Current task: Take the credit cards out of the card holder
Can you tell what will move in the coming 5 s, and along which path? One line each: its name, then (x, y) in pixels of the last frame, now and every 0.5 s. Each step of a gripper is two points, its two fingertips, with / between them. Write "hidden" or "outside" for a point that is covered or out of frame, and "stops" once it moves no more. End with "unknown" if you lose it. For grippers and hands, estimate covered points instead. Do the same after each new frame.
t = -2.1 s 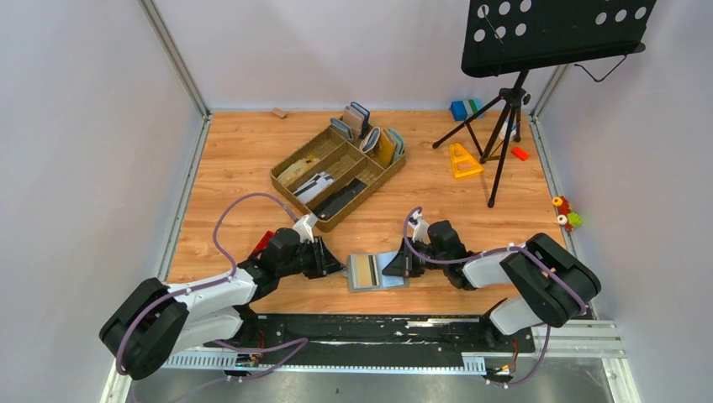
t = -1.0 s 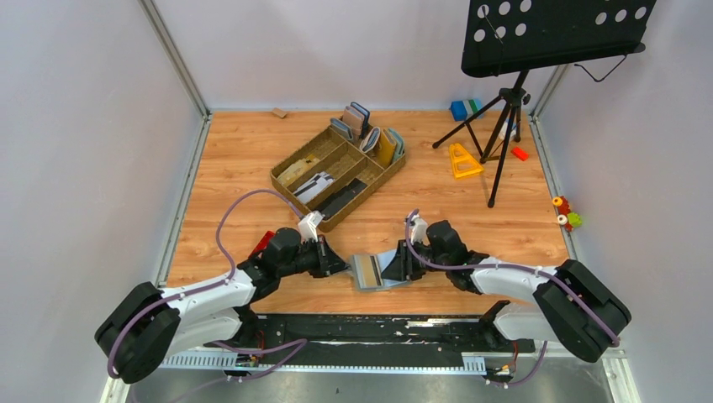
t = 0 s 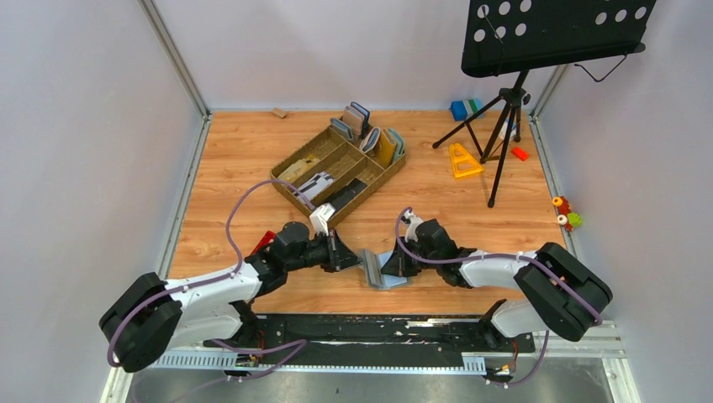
robot's left gripper: (363, 261)/(363, 261) (386, 253)/(386, 253) (367, 247)/(384, 250) (341, 275)/(363, 274) (358, 266)/(376, 266) (362, 265)/(379, 266) (361, 266)/(378, 266) (361, 269)/(378, 269) (361, 271)/(376, 272) (361, 273)/(372, 273) (364, 275)/(365, 275)
robot's right gripper: (383, 270)/(383, 270) (383, 269)/(383, 269) (383, 269)/(383, 269) (383, 270)/(383, 270) (384, 275)/(384, 275) (377, 280)/(377, 280) (372, 275)/(372, 275) (365, 271)/(365, 271) (365, 269)/(365, 269) (371, 266)/(371, 266) (382, 268)/(382, 268)

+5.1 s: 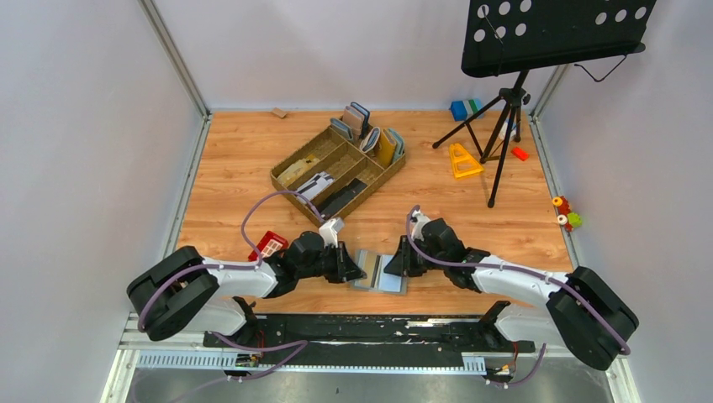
grey-blue card holder: (378, 272) (380, 260) (385, 255) (388, 253) (388, 250) (388, 251) stops
gold credit card with black stripe: (370, 269) (371, 258) (376, 254) (378, 252) (378, 249) (375, 250) stops
robot's left gripper: (364, 275)/(365, 275) (364, 262)/(365, 262) (370, 262)/(371, 262) stops
robot's right gripper: (385, 270)/(387, 270) (381, 265)/(385, 265) (381, 260)/(385, 260) (383, 255)/(385, 256) (387, 251)/(387, 251) (384, 253)/(384, 253) (381, 257)/(381, 257) (383, 255)/(383, 255) (386, 252)/(387, 252) (378, 255)/(381, 255) (378, 252)/(378, 252)

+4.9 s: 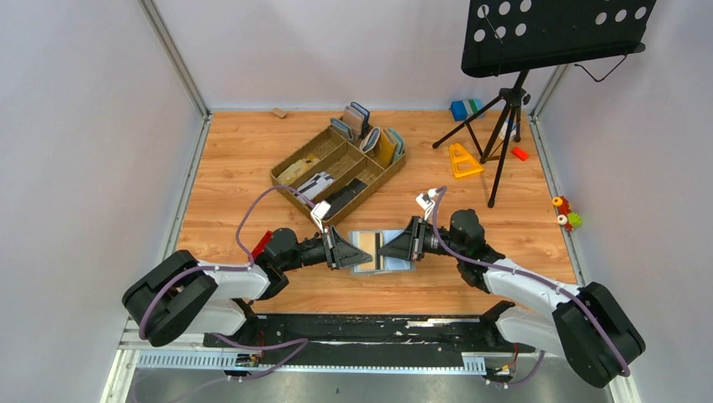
grey-blue card holder: (382, 252) (378, 252) (372, 252) (366, 245) (339, 221) (286, 191) (249, 174) (246, 173) (248, 175) (269, 176) (313, 199)
gold credit card with black stripe: (370, 252) (372, 252) (375, 252) (377, 248) (375, 225) (346, 180) (305, 161) (293, 162) (294, 171) stops
robot's left gripper: (371, 258)/(372, 258) (370, 258)/(371, 258) (363, 257)/(364, 257) (363, 255)/(364, 255) (332, 214)/(333, 214) (278, 198)/(281, 197) (241, 183)/(244, 182) (240, 183)/(243, 182) (241, 184)/(244, 183) (260, 183)/(263, 183) (306, 203)/(308, 203)
robot's right gripper: (377, 252)/(378, 252) (380, 253)/(380, 253) (383, 255)/(383, 255) (379, 254)/(381, 254) (388, 233)/(388, 233) (348, 183)/(348, 183) (306, 159)/(306, 159) (294, 159)/(294, 159) (286, 154)/(305, 164) (334, 156)/(356, 162) (378, 194)/(401, 192)

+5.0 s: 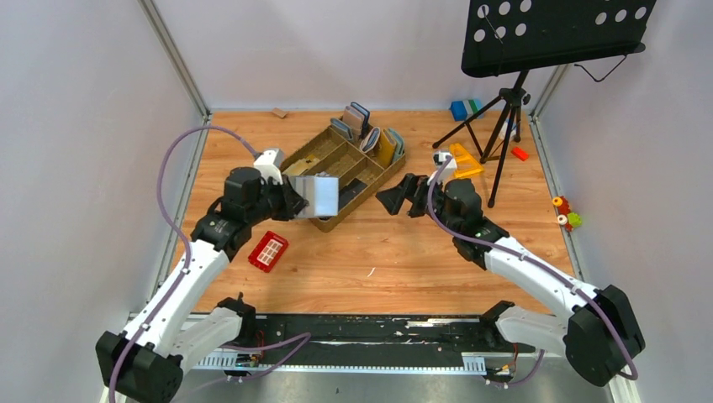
grey-blue card holder: (311, 197) (351, 233) (368, 254) (371, 258) (372, 258) (373, 260) stops
robot's left gripper: (305, 202)/(307, 202) (346, 239)/(348, 240) (359, 260)/(361, 261) (362, 261)/(365, 262) (364, 261)/(366, 262) (363, 264)/(367, 265) (361, 263)/(370, 265) (361, 263)/(371, 265) (360, 264)/(369, 264) (364, 263)/(370, 263) (367, 263)/(370, 264)
robot's right gripper: (378, 194)/(401, 191) (391, 221)/(415, 217) (393, 248)/(414, 242) (381, 267)/(395, 264) (379, 260)/(383, 259) (377, 264)/(377, 264) stops

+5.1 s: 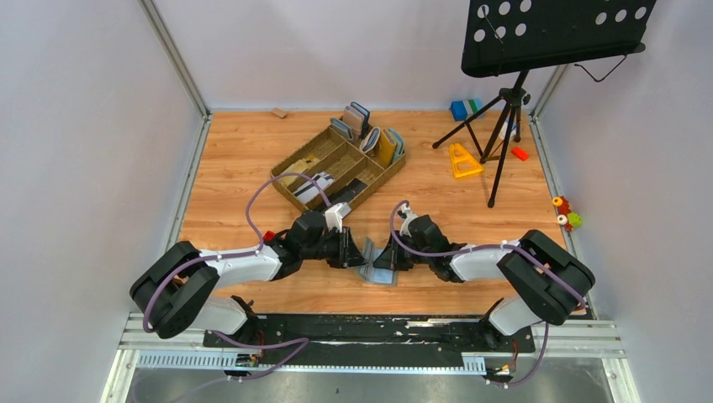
robot's right gripper: (374, 265)/(374, 265) (376, 264)/(376, 264) (375, 263)/(375, 263) (375, 263)/(375, 263) (376, 264)/(376, 264) (376, 264)/(377, 264) (387, 265)/(388, 265) (395, 265)/(409, 264) (388, 267)/(403, 267) stops

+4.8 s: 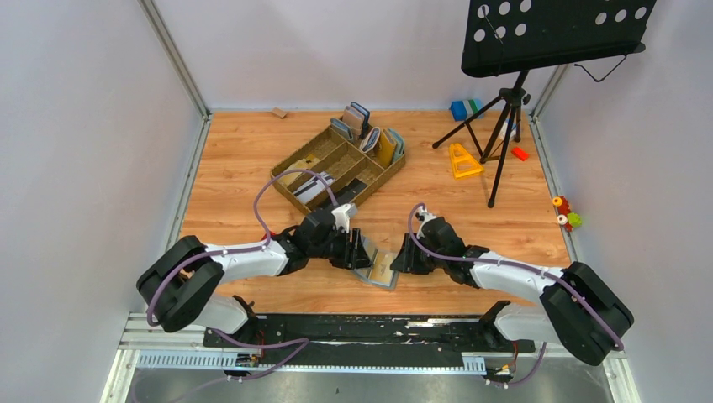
grey-blue card holder: (378, 263) (378, 263) (376, 263) (376, 256) (380, 249) (382, 248) (384, 251) (387, 256) (384, 259) stops
robot's left gripper: (363, 264)/(374, 266) (364, 265)/(377, 266) (370, 265)/(370, 265) (369, 258)/(369, 258) (371, 253)/(371, 253) (373, 251)/(373, 251) (371, 252)/(372, 252) (329, 248)/(343, 246) (351, 248)/(359, 250) (362, 257)/(368, 258) (357, 258)/(364, 260)
robot's right gripper: (392, 268)/(398, 268) (394, 270)/(399, 270) (391, 268)/(407, 268) (395, 264)/(417, 264) (394, 262)/(410, 257) (393, 261)/(401, 256) (395, 259)/(395, 259) (400, 263)/(400, 263) (397, 266)/(397, 266) stops

